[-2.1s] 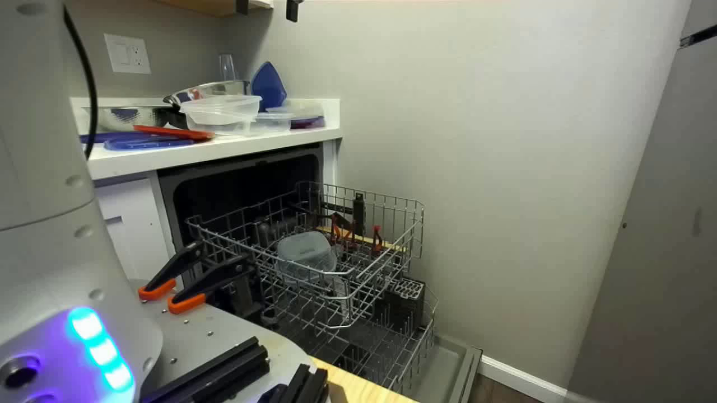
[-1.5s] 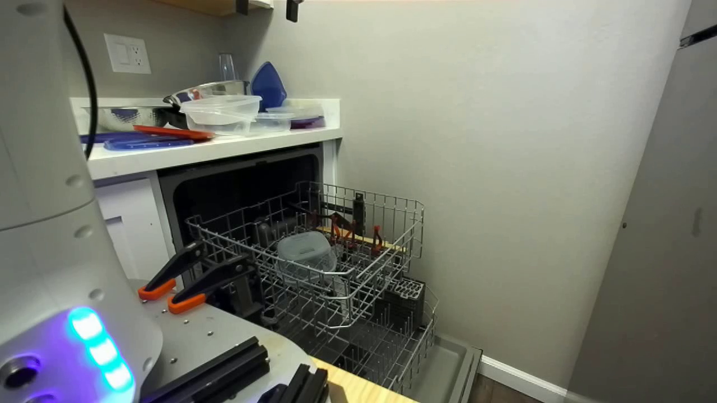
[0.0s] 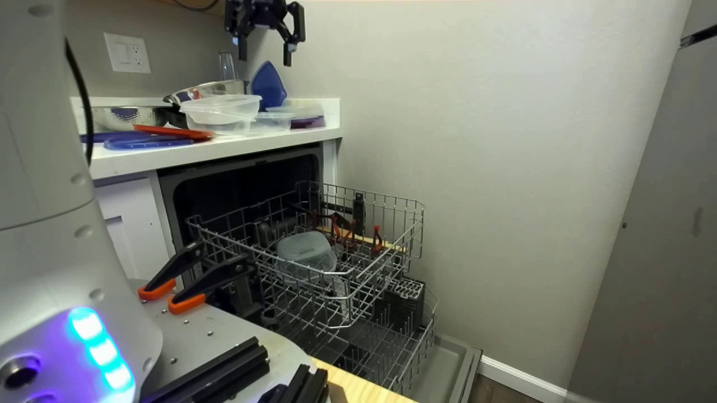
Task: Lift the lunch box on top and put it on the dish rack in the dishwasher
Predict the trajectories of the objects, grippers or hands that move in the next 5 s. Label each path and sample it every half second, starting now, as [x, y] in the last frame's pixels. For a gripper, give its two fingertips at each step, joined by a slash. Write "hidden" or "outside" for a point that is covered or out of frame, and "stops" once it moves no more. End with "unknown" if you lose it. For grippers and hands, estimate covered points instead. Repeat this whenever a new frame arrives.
gripper: [285, 67]/[245, 62] [279, 94]/[243, 88] [279, 99]/[249, 84] [278, 106]/[251, 85] [273, 103]/[248, 79] [273, 105]/[248, 81] [280, 116]/[258, 92] [275, 114]/[259, 87] [256, 116]/[246, 88] [249, 111]/[244, 82] [247, 101]/[244, 72]

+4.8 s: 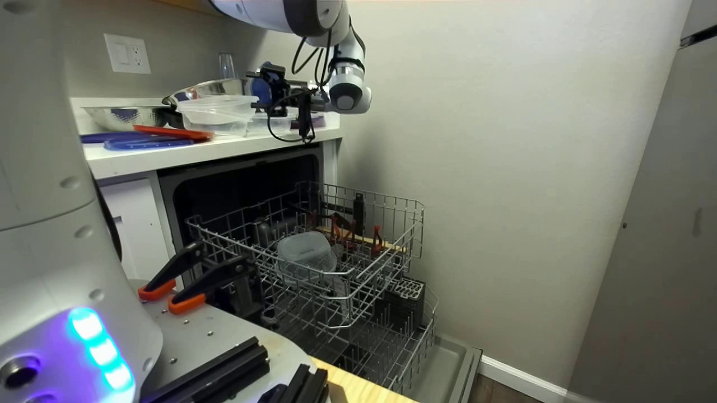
clear plastic lunch box: [217, 111] [206, 106] stops
shallow clear plastic container: [216, 121] [204, 119] [198, 109] stops
gripper: [250, 105]/[246, 76] [234, 93]/[233, 62] [231, 98]/[229, 68] [242, 106]/[236, 77] [241, 108]/[234, 78] [244, 100]/[234, 70] [245, 97]/[234, 67] [248, 101]/[236, 71] [247, 103]/[234, 76] [254, 104]/[239, 80] [252, 97]/[236, 75]

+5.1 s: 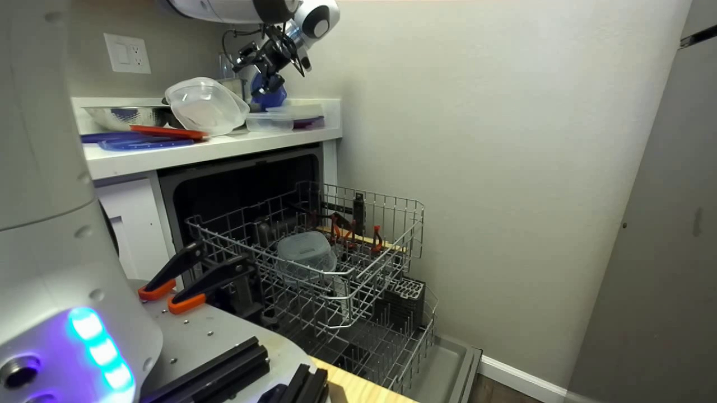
clear plastic lunch box: [208, 105] [208, 105] [207, 105] [205, 106] [203, 108] [201, 110] [205, 109] [220, 97] [232, 82] [233, 68] [244, 69]
shallow clear plastic container: [202, 107] [202, 107] [201, 107] [199, 107] [194, 106] [185, 104] [188, 107] [195, 116] [202, 121] stops
gripper: [252, 96]/[235, 74] [242, 102]/[226, 80] [237, 107]/[222, 83] [238, 104]/[223, 81] [228, 102]/[220, 90] [224, 97]/[224, 96] [226, 95]/[225, 94] [234, 78]/[234, 77] [243, 62]/[242, 62] [245, 49]/[245, 49] [257, 49]/[257, 49]

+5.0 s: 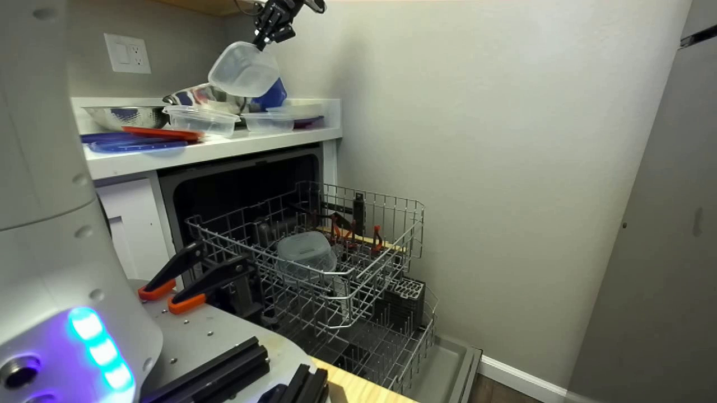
clear plastic lunch box: [244, 69] [259, 81] [283, 105] [308, 129] [312, 145] [315, 160] [318, 175] [311, 175] [304, 175] [301, 176] [308, 183]
gripper: [257, 49]/[257, 49] [269, 58]/[269, 58] [284, 67]/[284, 68] [307, 100]/[307, 100] [323, 130]/[322, 131] [340, 136]/[339, 136] [334, 151]/[334, 151] [323, 154]/[323, 154] [315, 155]/[315, 155] [314, 154]/[314, 154] [324, 159]/[324, 159]

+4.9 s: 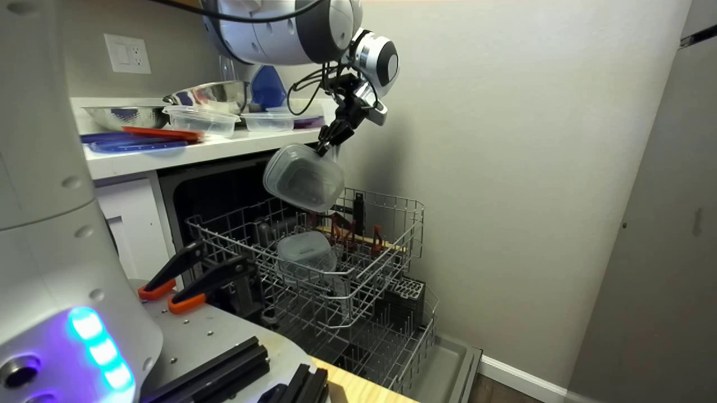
clear plastic lunch box: [304, 178] [321, 195] [331, 214] [325, 230] [318, 236] [309, 266] [306, 279] stops
gripper: [318, 156]/[318, 156] [339, 172]/[338, 172] [342, 186]/[342, 186] [333, 202]/[333, 202] [327, 204]/[327, 204] [329, 202]/[323, 211] [335, 194]/[323, 213] [334, 190]/[322, 209] [334, 174]/[322, 190] [334, 164]/[323, 177] [336, 164]/[327, 174]

